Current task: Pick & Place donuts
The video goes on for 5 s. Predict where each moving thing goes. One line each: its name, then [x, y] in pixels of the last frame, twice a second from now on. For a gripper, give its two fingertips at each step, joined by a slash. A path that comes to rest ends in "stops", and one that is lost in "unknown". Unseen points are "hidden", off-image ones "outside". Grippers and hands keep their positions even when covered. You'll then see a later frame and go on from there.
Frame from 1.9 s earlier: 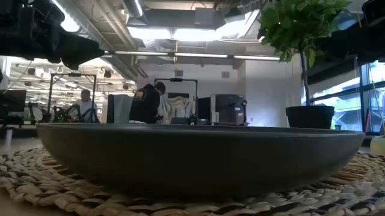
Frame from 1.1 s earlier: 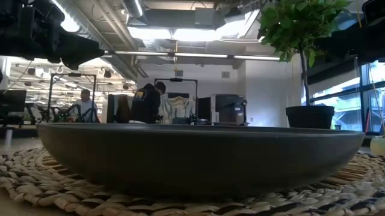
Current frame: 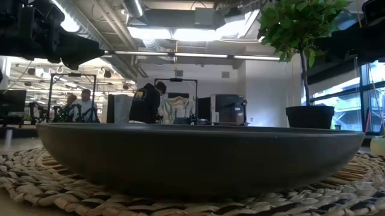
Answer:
green frosted donut: [384, 146] [384, 146] [384, 146] [384, 146] [384, 146] [384, 146] [384, 146] [384, 146] [384, 146] [384, 146] [383, 132]
robot's right gripper: [332, 37]/[315, 42] [331, 38]/[315, 41] [333, 35]/[315, 43] [321, 21]/[309, 33] [322, 18]/[309, 30] [317, 8]/[306, 22] [312, 64]/[307, 73] [359, 111]/[355, 118] outside outside outside

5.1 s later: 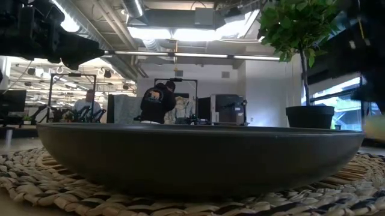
green frosted donut: [383, 128] [298, 25] [255, 67] [213, 110] [200, 104] [200, 105] [198, 108] [199, 119] [200, 130] stops
robot's right gripper: outside [277, 33]/[274, 37] [208, 105]/[207, 105] [209, 113]/[208, 115] [196, 106]/[196, 108] [197, 106]/[195, 109] [196, 107]/[194, 111] [203, 107]/[198, 113] [245, 87]/[239, 91] [297, 120]/[296, 118] [309, 141]/[312, 137]

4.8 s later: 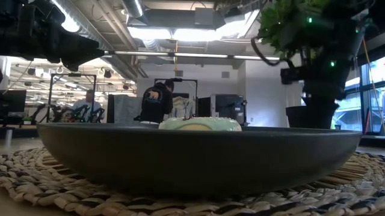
green frosted donut: [200, 130] [200, 130] [196, 129] [192, 129] stops
dark gray plate: [199, 159] [199, 159] [189, 160] [178, 160] [174, 160] stops
robot's right gripper: [307, 137]/[310, 133] [309, 140]/[312, 139] [313, 143]/[315, 143] [315, 143]/[316, 144] [315, 143]/[315, 143] [307, 133]/[307, 133] [314, 133]/[313, 134] [314, 142]/[313, 141] [315, 145]/[314, 145] [295, 124]/[294, 124] [210, 74]/[210, 75]

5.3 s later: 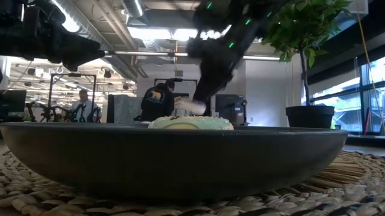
robot's right gripper: [191, 106]/[191, 107] [191, 129]/[191, 129] [194, 130]/[195, 130] [210, 107]/[211, 109] [250, 67]/[247, 72] [247, 80]/[244, 80] [232, 63]/[232, 66] [336, 79]/[330, 89] outside outside outside

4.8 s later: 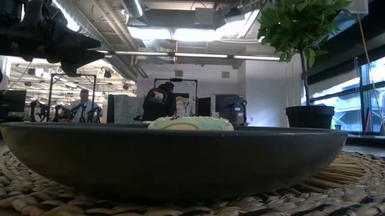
orange frosted donut: hidden hidden [379, 112] [267, 66] [212, 95] [201, 120] [198, 124] stops
robot's right gripper: outside outside outside [247, 60]/[247, 61] [208, 101]/[209, 101] [202, 124]/[202, 124] [199, 123]/[199, 123] stops

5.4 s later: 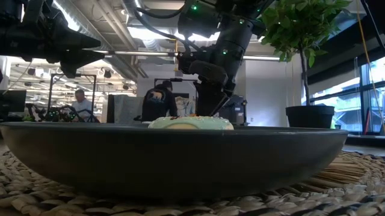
robot's left gripper: [105, 56]/[101, 46] [105, 56]/[101, 46] [105, 56]/[101, 46] [105, 57]/[102, 45] [105, 57]/[101, 45] [105, 57]/[102, 46] [104, 56]/[96, 39] [101, 29]/[89, 5] [117, 25]/[111, 8] [94, 91]/[88, 86] [74, 129]/[68, 131]
robot's right gripper: [197, 124]/[200, 124] [196, 123]/[202, 123] [197, 113]/[202, 113] [196, 111]/[201, 112] [275, 79]/[266, 83] [308, 62]/[296, 72] [303, 61]/[293, 69] stops

